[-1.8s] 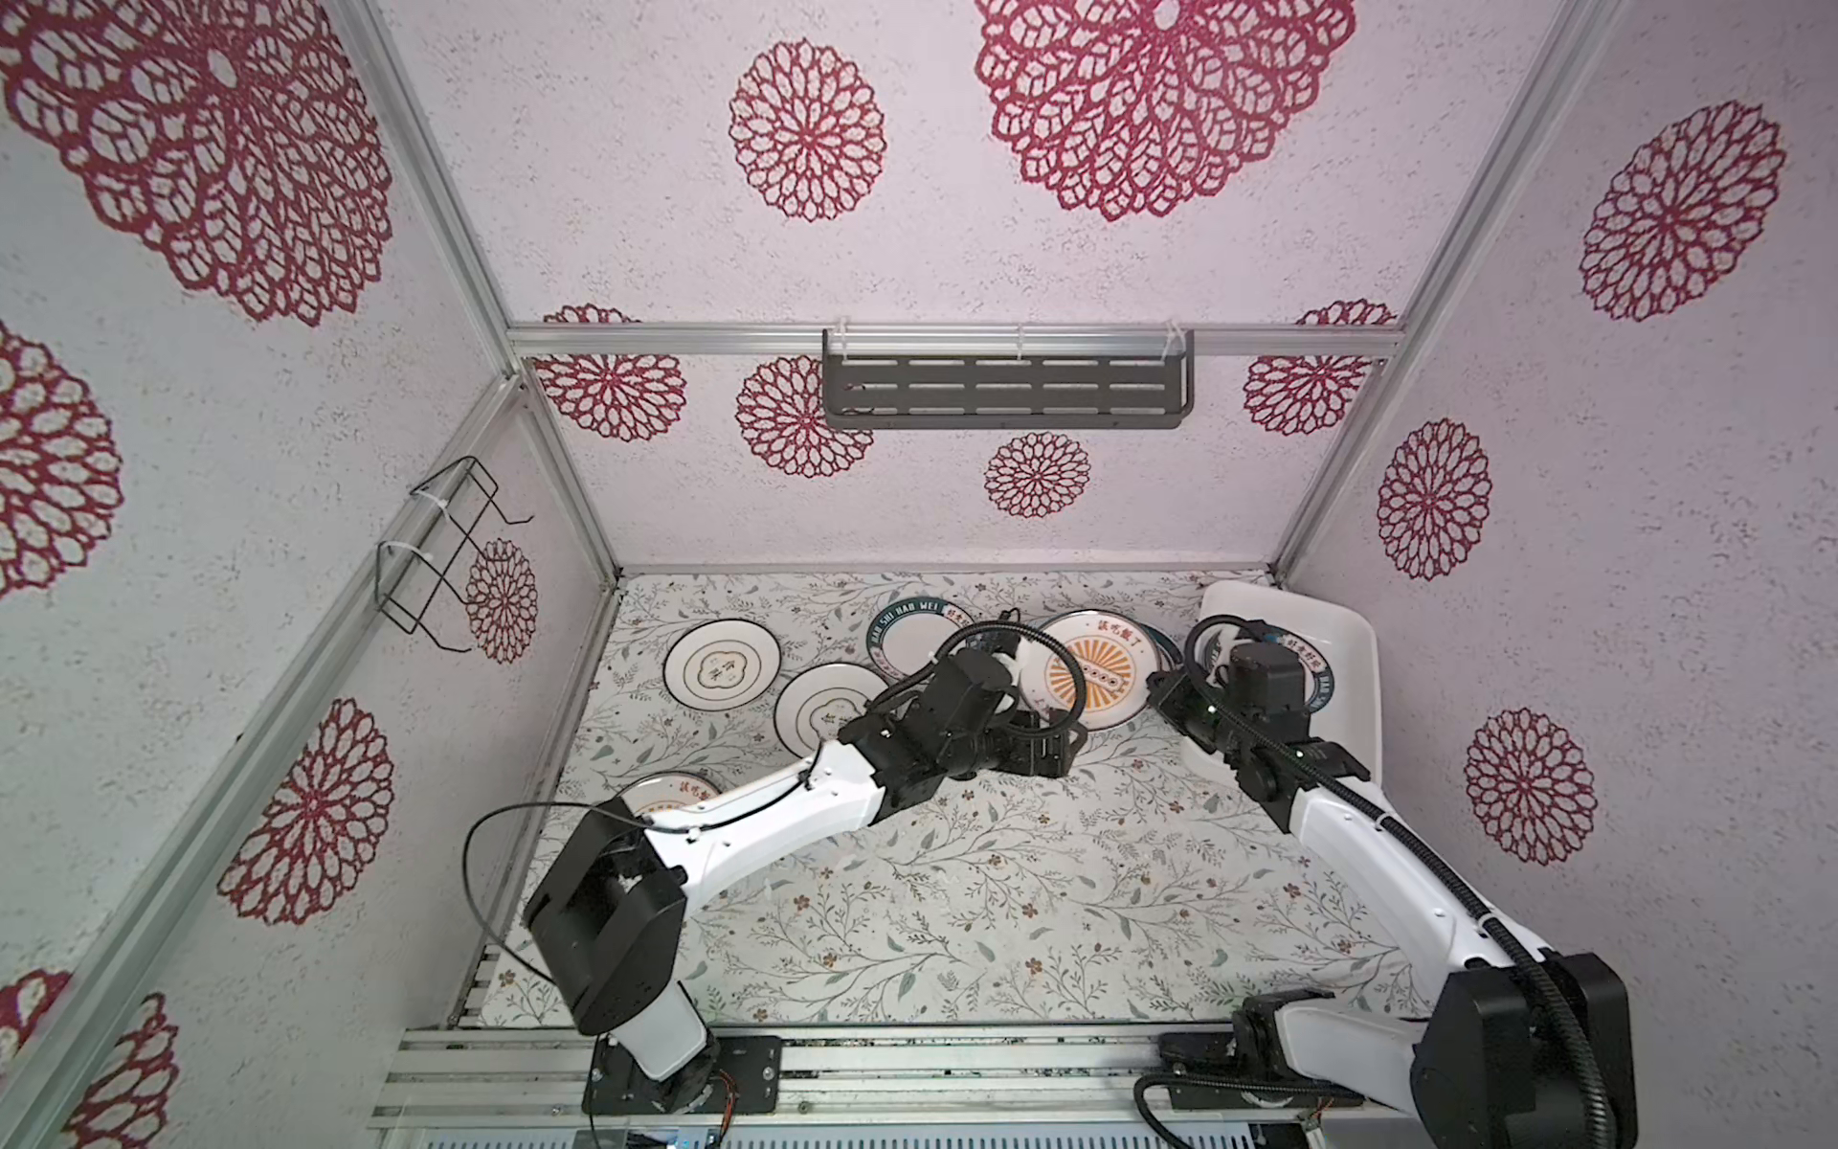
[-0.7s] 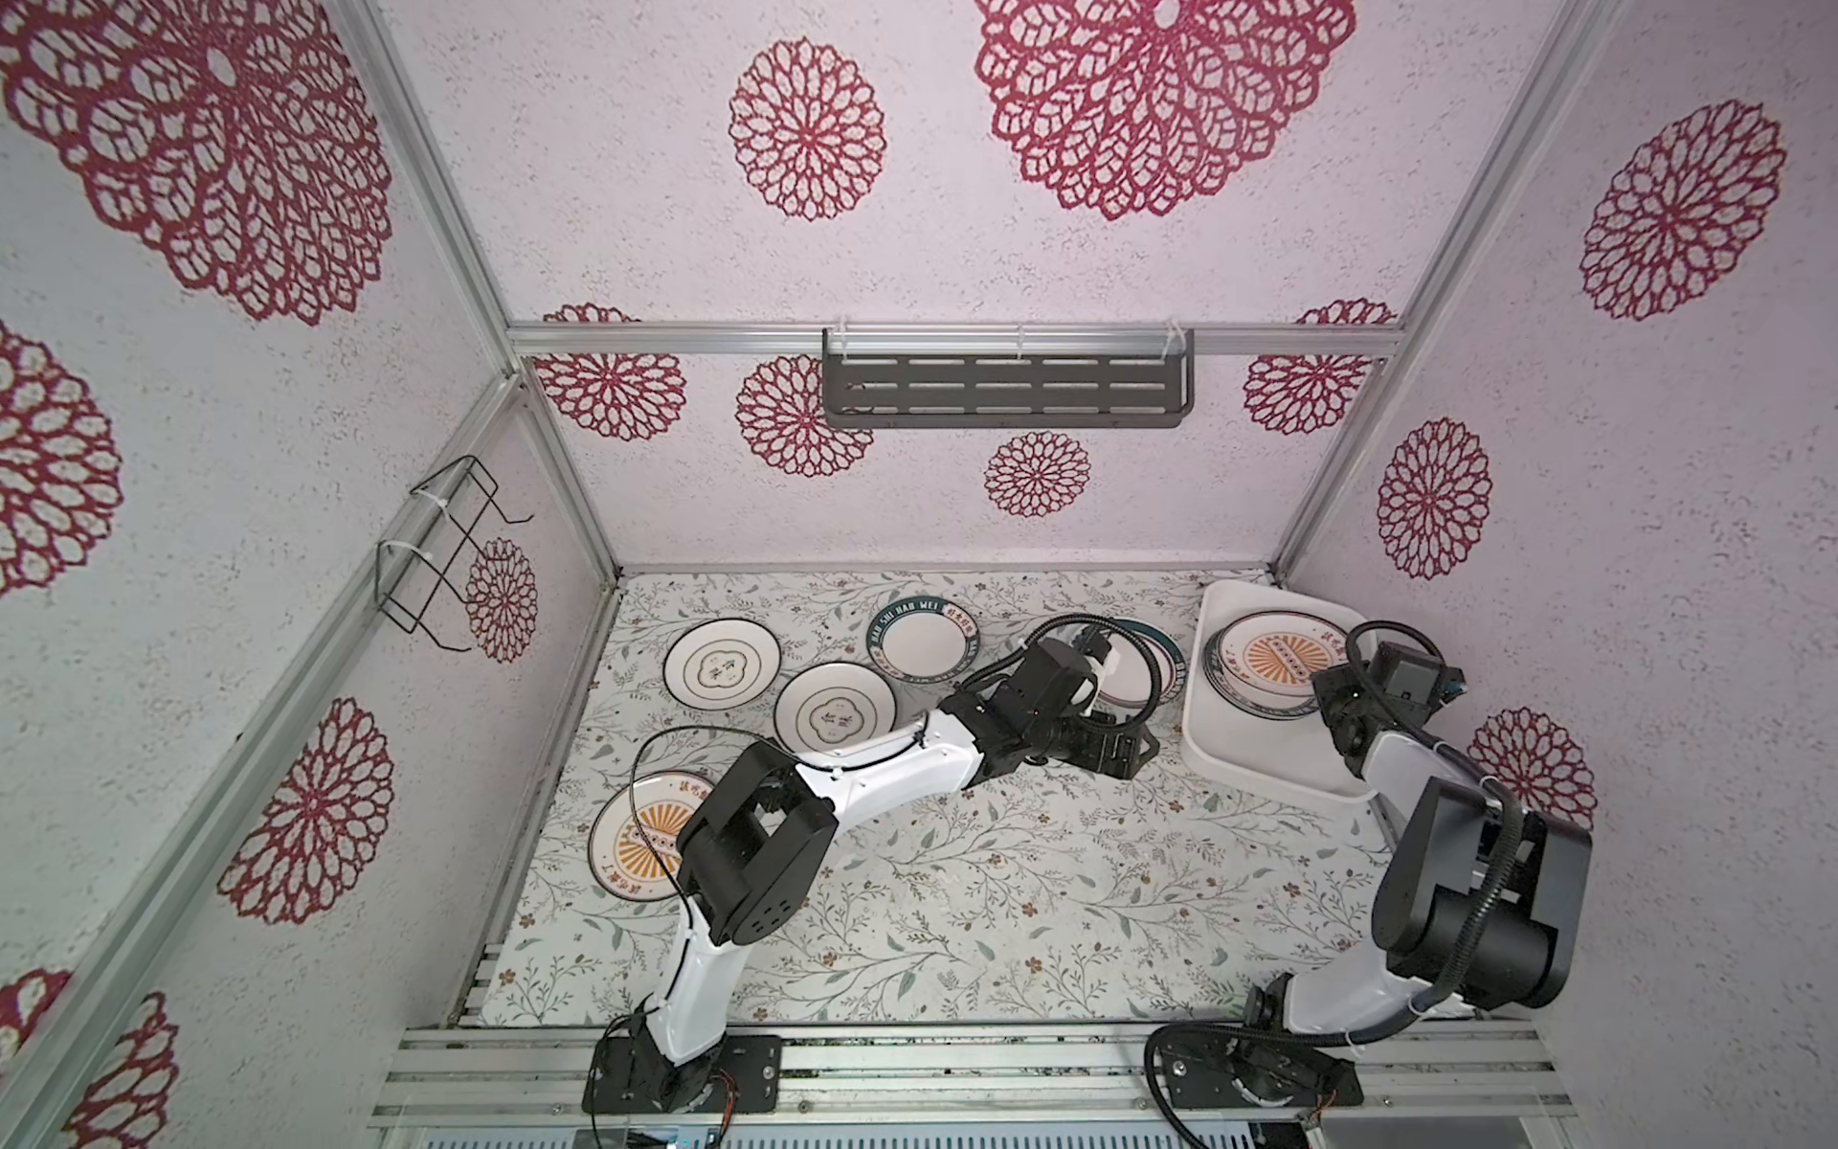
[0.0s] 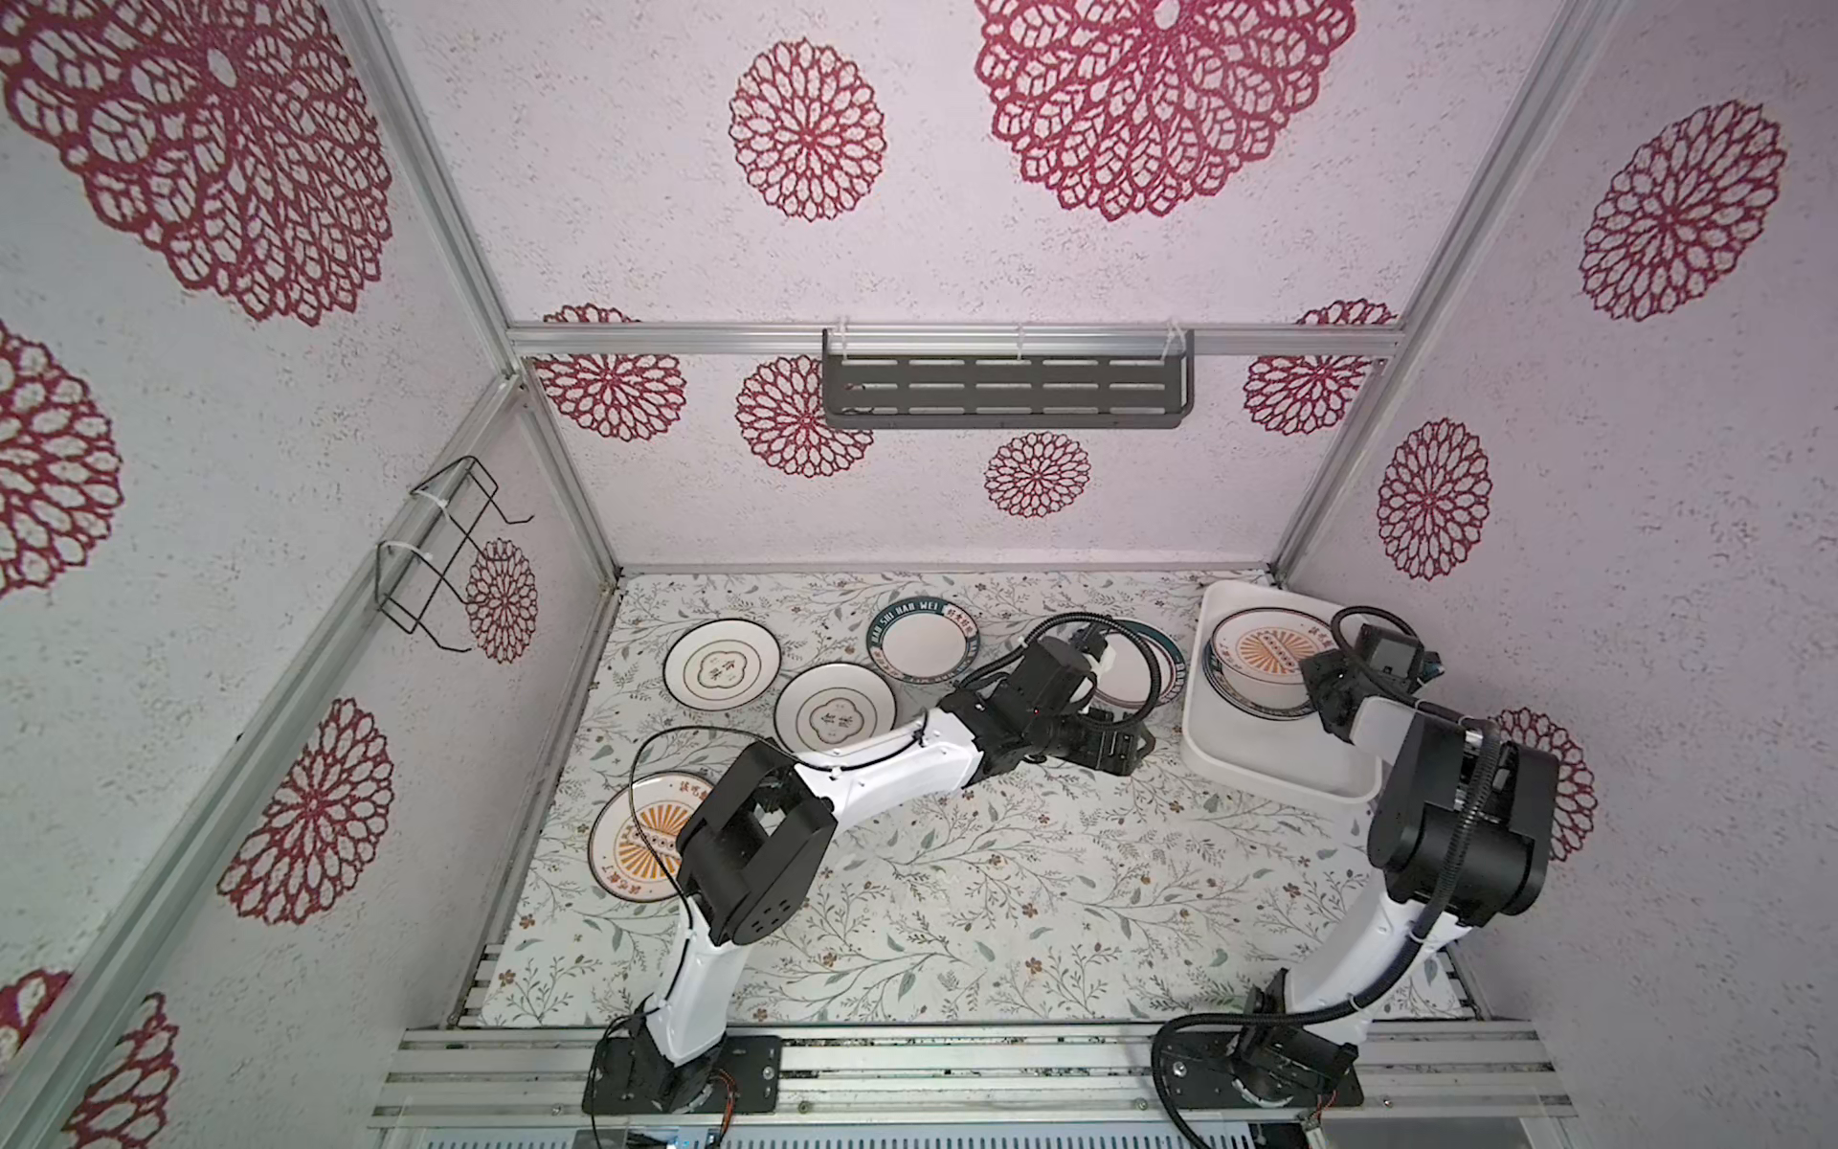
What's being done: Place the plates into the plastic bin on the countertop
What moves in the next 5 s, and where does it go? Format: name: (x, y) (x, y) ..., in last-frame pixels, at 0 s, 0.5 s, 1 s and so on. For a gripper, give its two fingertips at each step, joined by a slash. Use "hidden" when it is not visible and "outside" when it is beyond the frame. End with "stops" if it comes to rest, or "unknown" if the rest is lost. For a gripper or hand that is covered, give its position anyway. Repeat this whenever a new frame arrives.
white plate with thin dark rim: (833, 710) (833, 710) (833, 710) (833, 710) (833, 710) (833, 710) (833, 710) (833, 710) (833, 710) (869, 714) (928, 707)
robot's left gripper: (1089, 727)/(1152, 744) (1062, 742)/(1127, 759) (1020, 737)/(1088, 753) (929, 751)/(1002, 760) (765, 771)/(830, 739) (724, 775)/(778, 730) (741, 749)/(793, 710) (773, 737)/(821, 703) (783, 738)/(831, 706) (762, 717)/(816, 685) (783, 729)/(844, 705)
robot's right gripper: (1322, 672)/(1323, 675) (1312, 661)/(1324, 688) (1303, 609)/(1326, 649) (1160, 597)/(1200, 638) (967, 647)/(1008, 671) (879, 680)/(918, 695) (874, 701)/(909, 712) (874, 706)/(901, 714) (885, 710)/(888, 711) (913, 717)/(915, 718) (981, 700)/(984, 700)

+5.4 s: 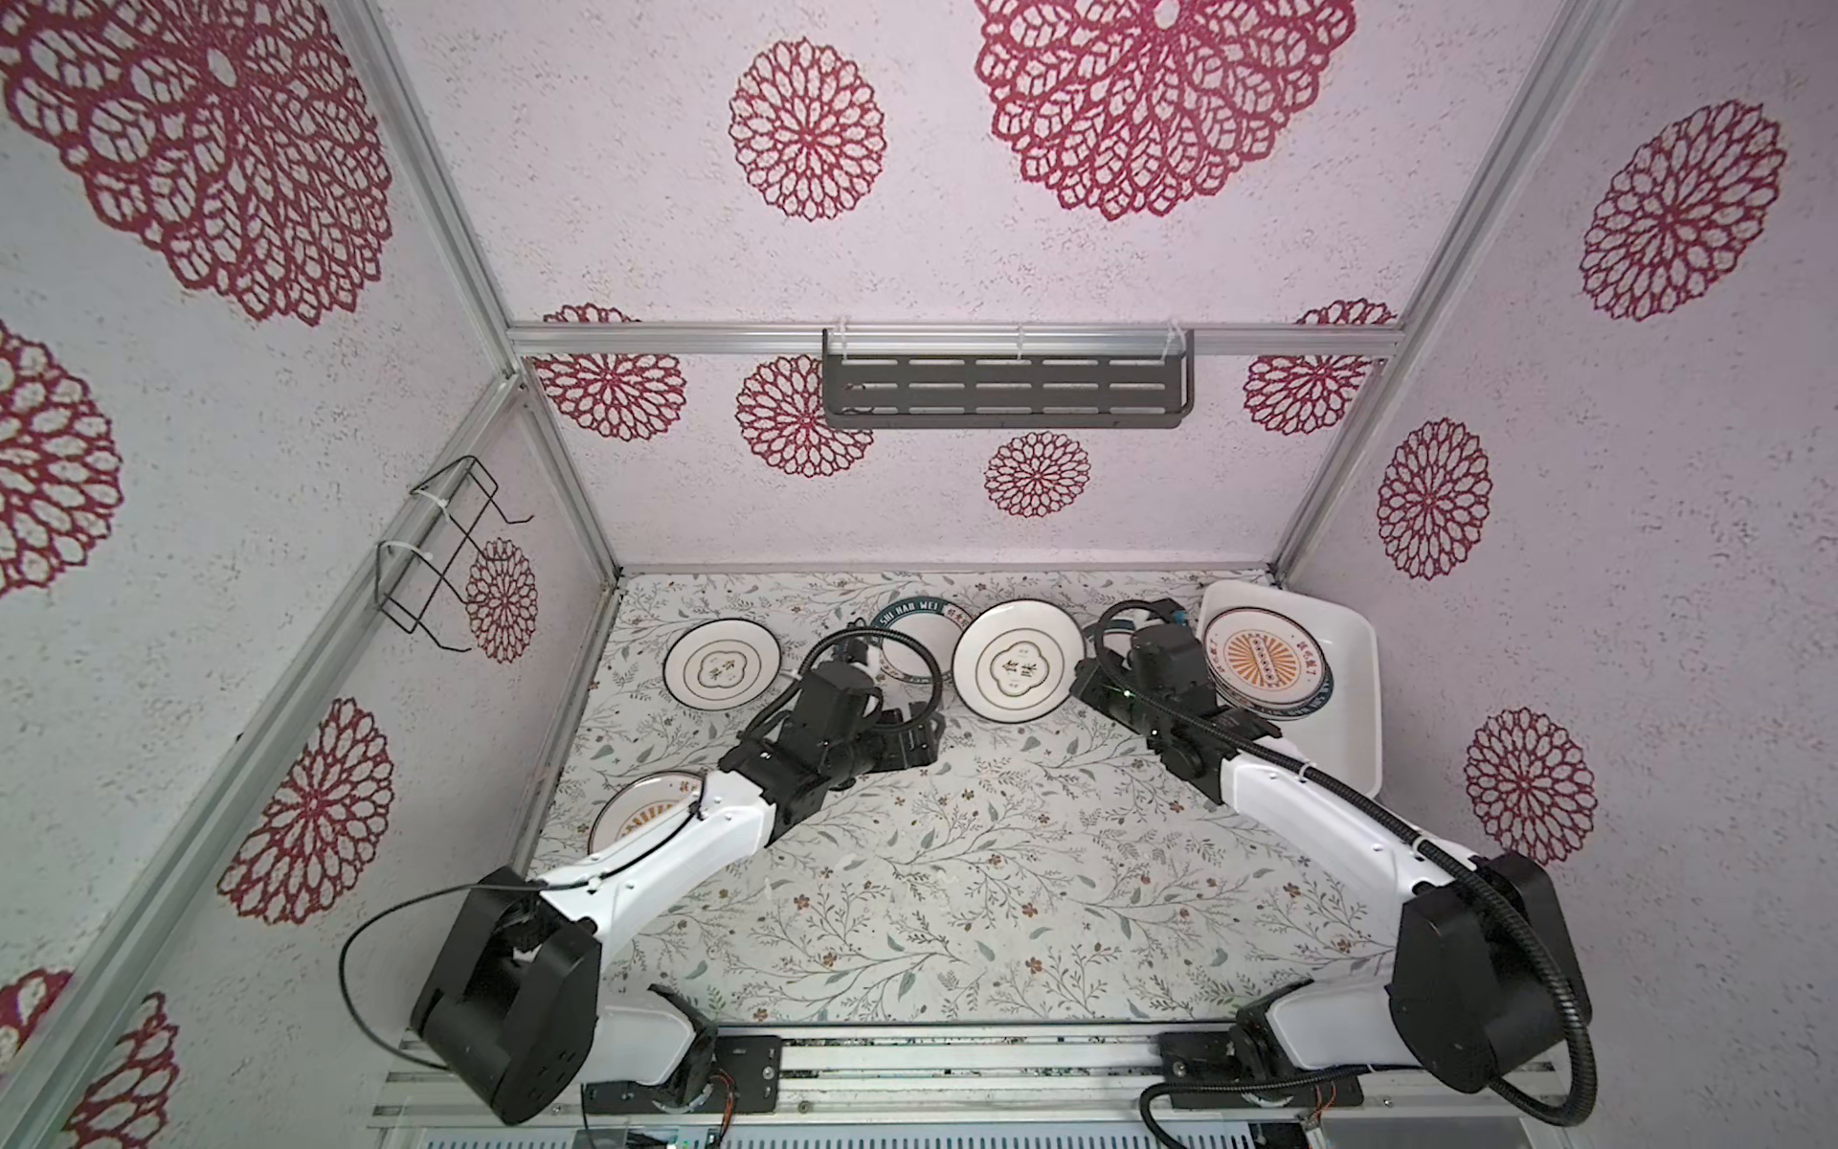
white plate with thin dark rim: (1020, 661) (1132, 649) (1244, 637) (1267, 642) (1267, 651) stops
robot's left gripper: (880, 732)/(944, 724) (1017, 707)/(1082, 714) (1044, 696)/(1110, 704) (1049, 706)/(1112, 716) (1057, 699)/(1120, 708) (1039, 712)/(1103, 722) (1005, 705)/(1072, 715) (940, 722)/(1009, 732) (856, 736)/(924, 732) (843, 741)/(910, 732) (880, 724)/(944, 720)
robot's right gripper: (1081, 667)/(1083, 668) (1241, 662)/(1243, 664) (1313, 668)/(1314, 670) (1317, 671)/(1318, 673) (1319, 675)/(1321, 679) (1304, 670)/(1323, 711) (1324, 616)/(1359, 671) (1226, 607)/(1280, 658) (1102, 622)/(1159, 660) (1078, 648)/(1110, 699) (1097, 676)/(1109, 725)

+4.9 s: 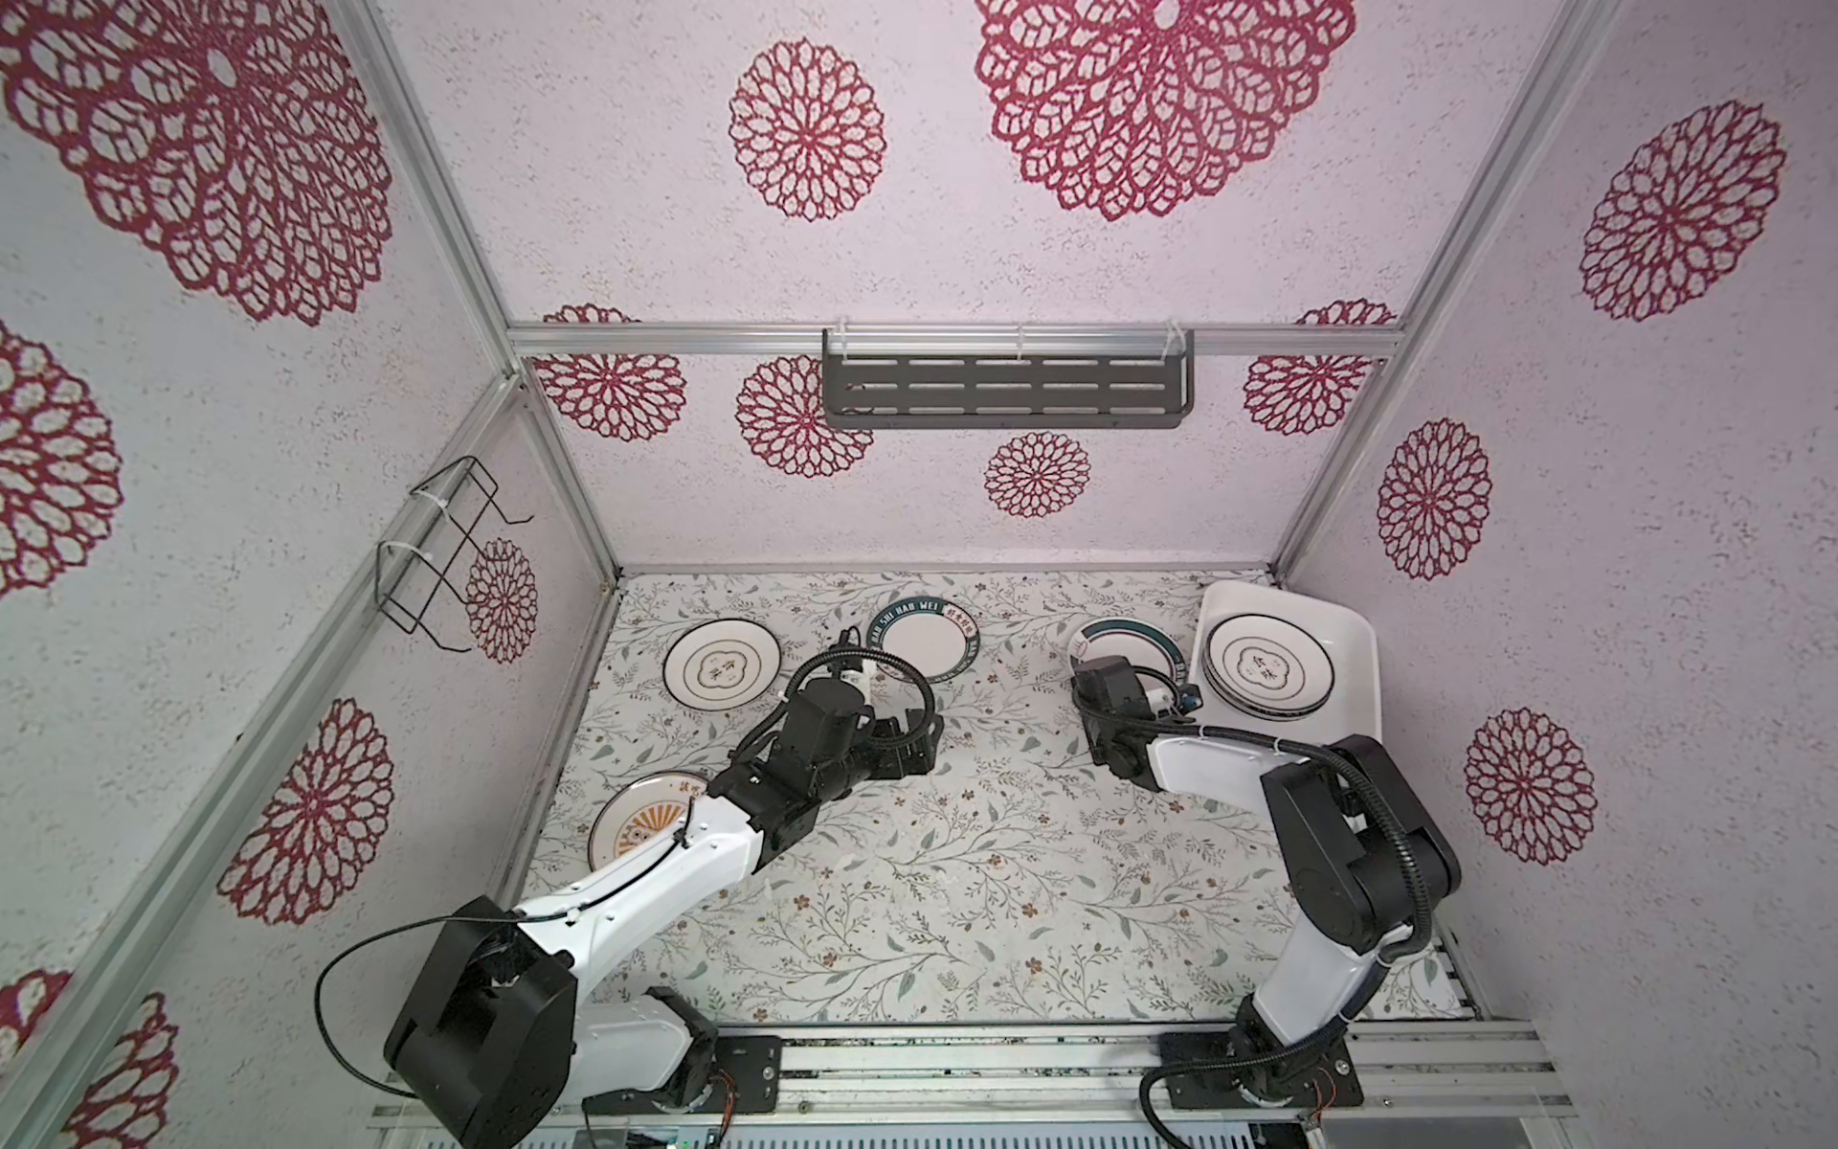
plate with teal and red striped rim: (1129, 661) (1129, 661) (1128, 660) (1125, 656) (1117, 649) (1094, 649) (1082, 634) (1090, 604) (1160, 602) (1242, 621) (1311, 636)
robot's left gripper: (876, 726)/(940, 722) (891, 718)/(952, 714) (896, 709)/(954, 702) (895, 708)/(953, 700) (893, 703)/(951, 695) (888, 708)/(947, 701) (890, 709)/(947, 702) (925, 702)/(983, 698) (993, 673)/(1052, 673) (1051, 672)/(1113, 677) (1073, 682)/(1136, 689)
robot's right gripper: (1096, 676)/(1110, 727) (1112, 679)/(1115, 726) (1135, 672)/(1134, 712) (1134, 690)/(1134, 700) (1133, 694)/(1133, 696) (1118, 686)/(1118, 688) (1111, 669)/(1111, 671) (1125, 637)/(1126, 639) (1204, 639)/(1205, 641) (1281, 672)/(1282, 675) (1345, 690)/(1345, 692)

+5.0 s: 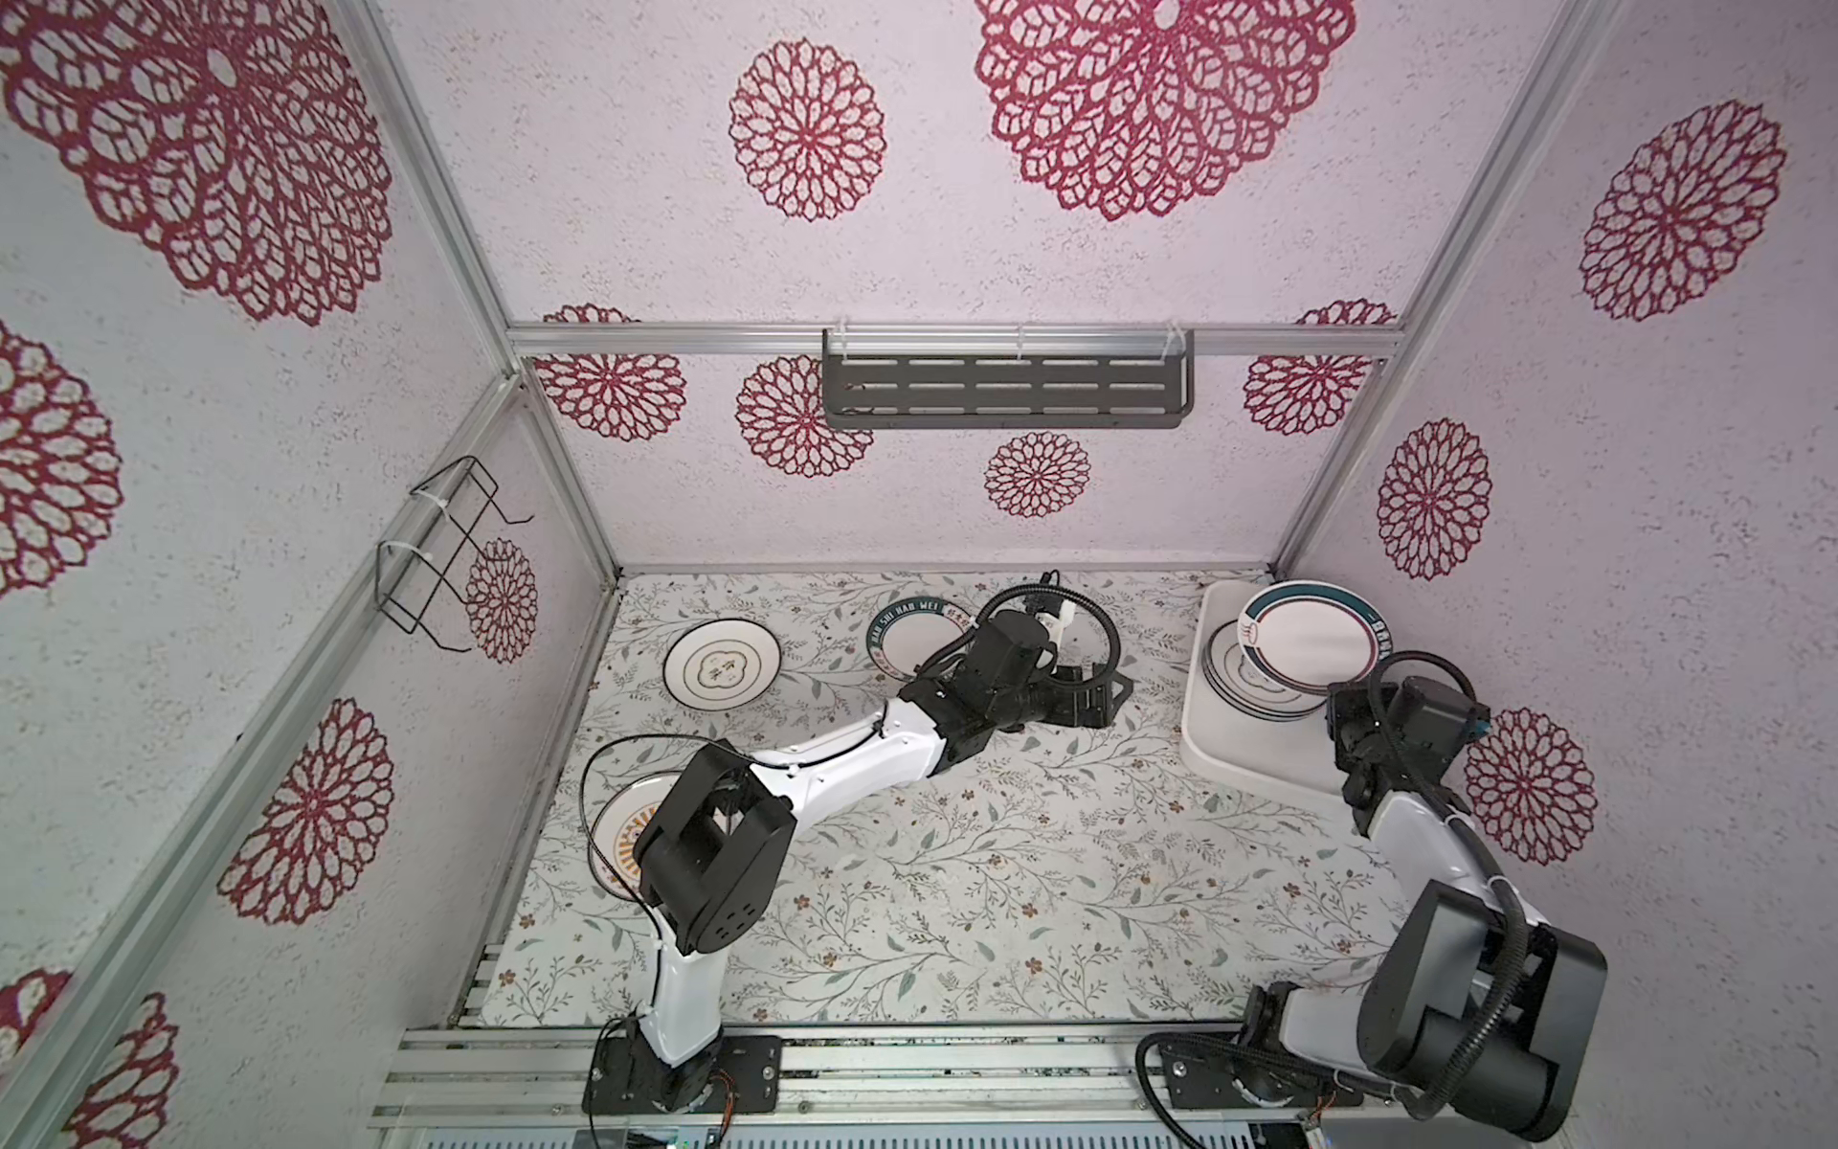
plate with teal and red striped rim: (1313, 635) (1290, 653) (1274, 661) stops
robot's left gripper: (1070, 682)/(1133, 689) (1077, 696)/(1140, 704) (1076, 696)/(1139, 703) (1074, 697)/(1138, 704) (1038, 696)/(1105, 705) (917, 691)/(986, 691) (800, 709)/(865, 691) (805, 721)/(865, 699) (810, 711)/(868, 688) (807, 702)/(864, 678) (777, 733)/(835, 706)
robot's right gripper: (1344, 689)/(1344, 691) (1327, 697)/(1327, 700) (1304, 701)/(1304, 703) (1304, 674)/(1308, 709) (1310, 637)/(1329, 694) (1154, 576)/(1199, 626) (976, 596)/(1019, 623) (957, 630)/(992, 652) (953, 640)/(979, 658) (968, 649)/(970, 651) (985, 652)/(987, 653)

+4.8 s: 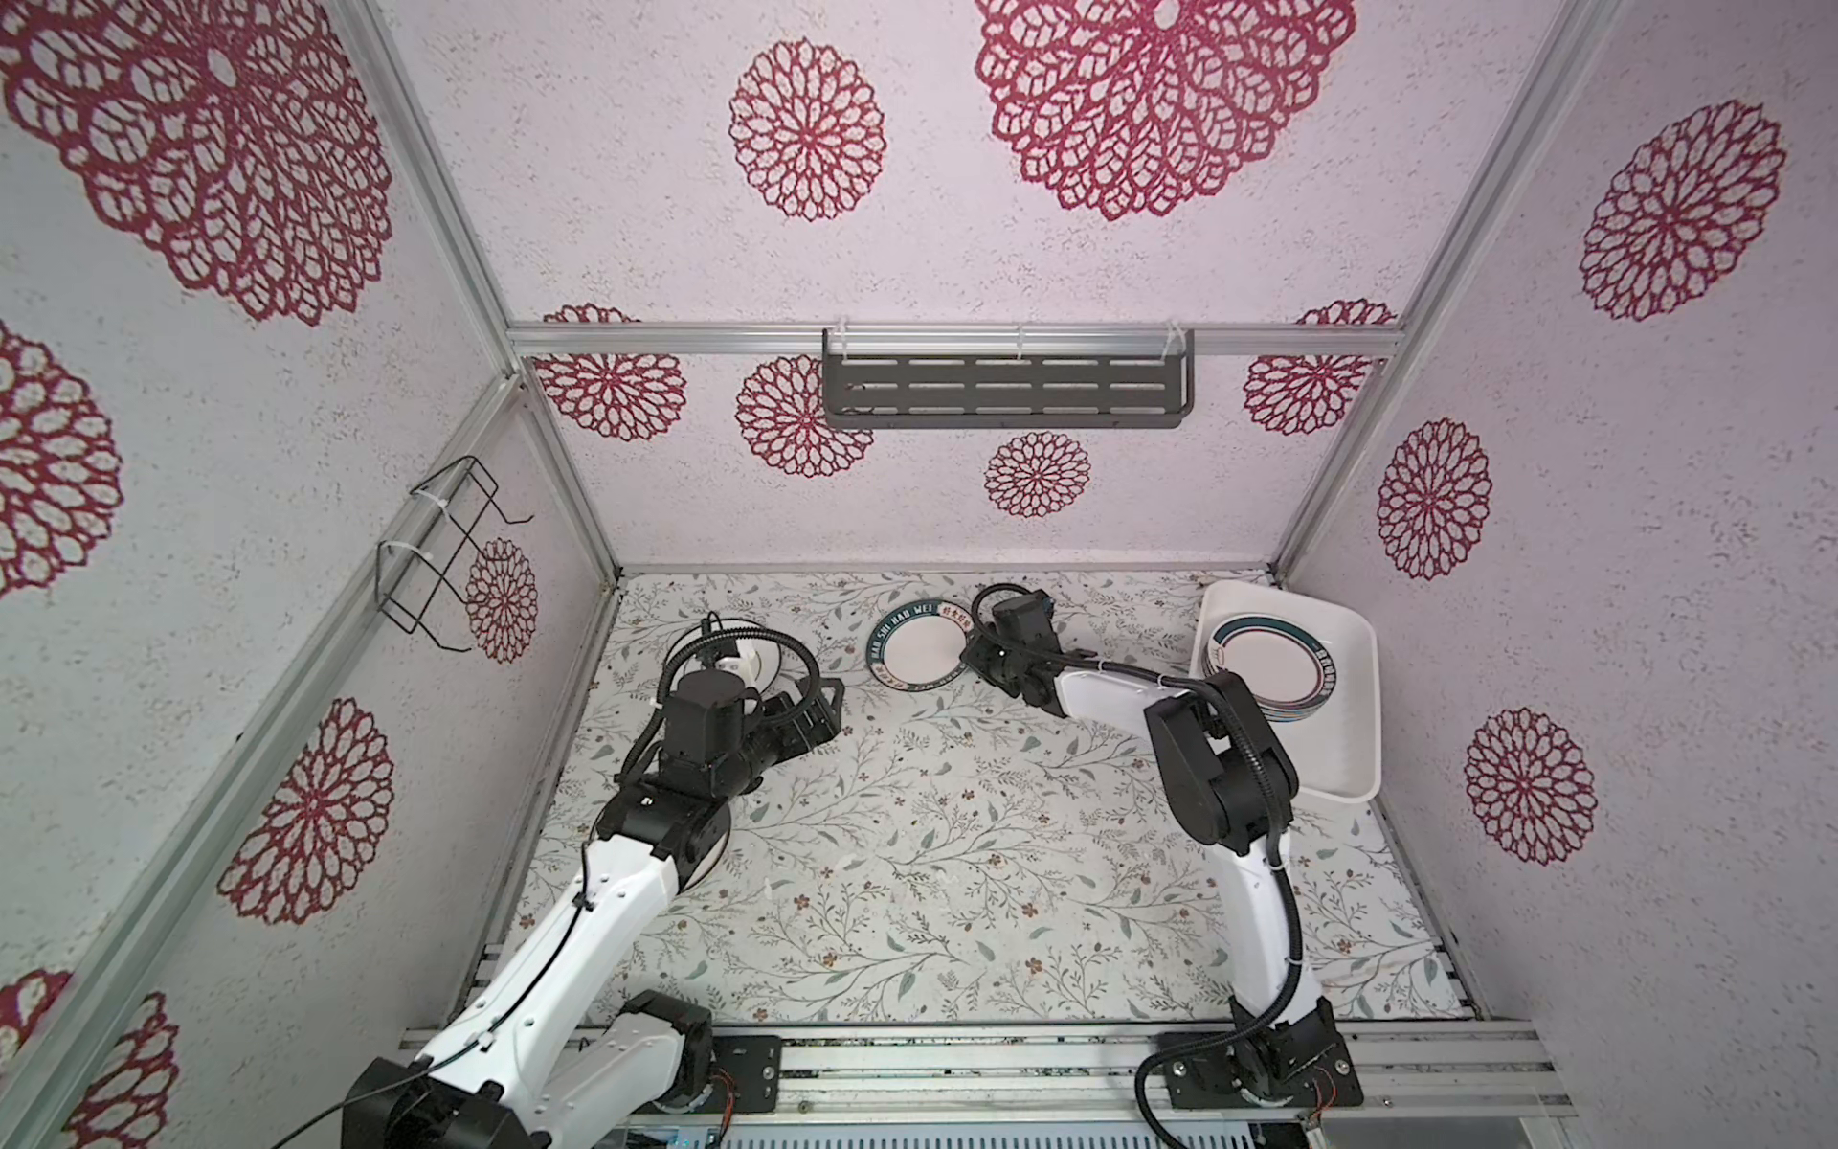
plate with lettered teal rim: (922, 643) (954, 649) (1012, 651) (1091, 659) (1181, 669) (1272, 679) (1283, 660) stops
robot's left gripper: (783, 712)/(841, 686) (815, 752)/(875, 730) (893, 732)/(959, 720) (951, 717)/(1019, 713) (1045, 699)/(1114, 707) (1098, 704)/(1166, 716) (1096, 712)/(1164, 723) (1091, 709)/(1158, 718) (1060, 724)/(1128, 732) (942, 716)/(1017, 714) (699, 796)/(767, 749)
robot's right gripper: (974, 648)/(976, 650) (1013, 650)/(1016, 652) (1070, 655)/(1072, 657) (1161, 658)/(1162, 659) (1267, 684)/(1269, 686) (1335, 716)/(1336, 719) (1338, 693)/(1339, 696) (1329, 687)/(1330, 689) (1311, 664)/(1329, 711) (1226, 623)/(1272, 673) (1010, 662)/(1065, 681)

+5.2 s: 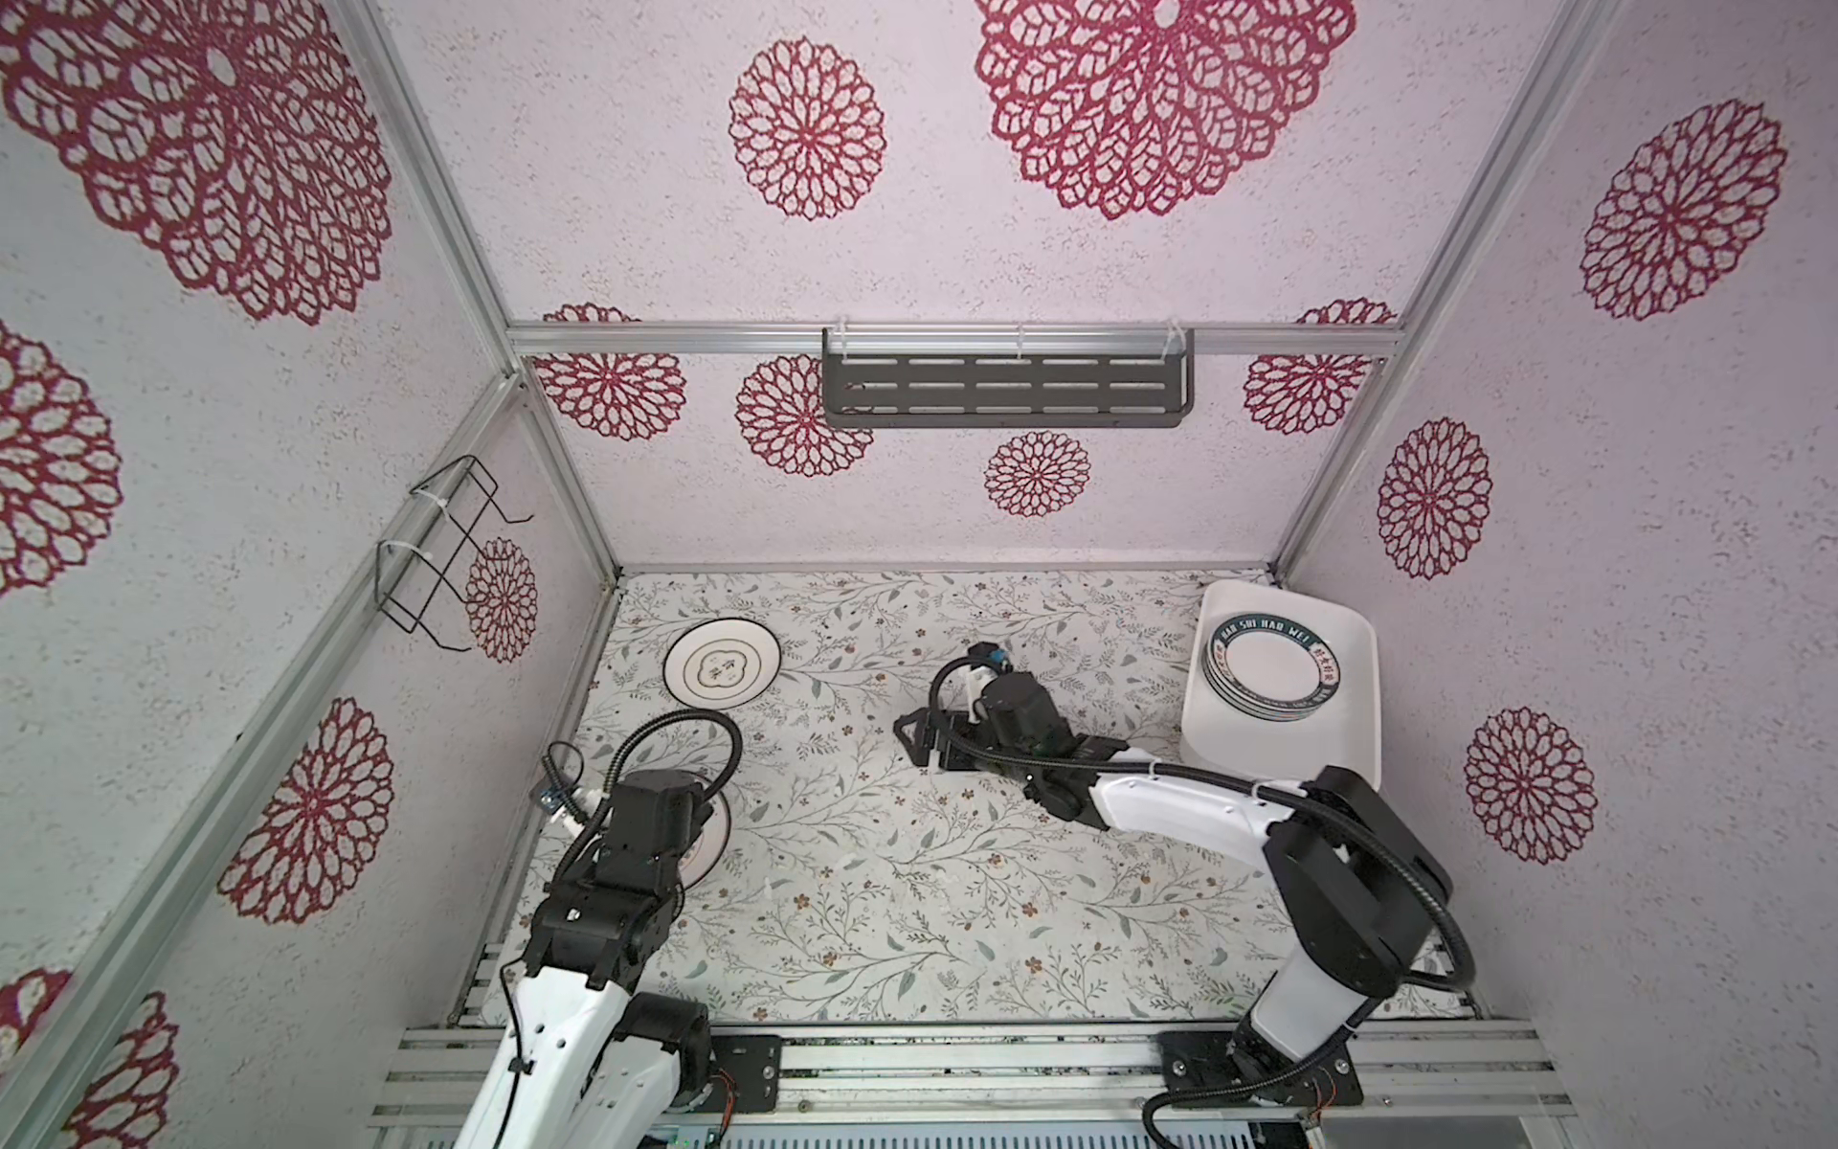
orange sunburst plate: (658, 833) (658, 833) (658, 833) (695, 806) (788, 763) (817, 749) (848, 738) (884, 727) (996, 655) (1156, 646) (1264, 643)
robot's left gripper: (611, 857)/(670, 788) (569, 932)/(597, 849) (585, 912)/(603, 834) (623, 831)/(654, 767) (739, 790)/(783, 743) (761, 777)/(808, 734) (772, 772)/(821, 732) (765, 743)/(816, 705) (847, 714)/(907, 694) (1002, 695)/(1070, 702) (1073, 702)/(1141, 719)
robot's right gripper: (898, 726)/(954, 728) (791, 762)/(841, 753) (793, 759)/(842, 750) (847, 738)/(897, 739) (894, 732)/(940, 739) (863, 727)/(897, 735) (874, 743)/(879, 745) (919, 744)/(921, 745) (1055, 663)/(1057, 664) (1221, 659)/(1222, 661) (1326, 685)/(1326, 688)

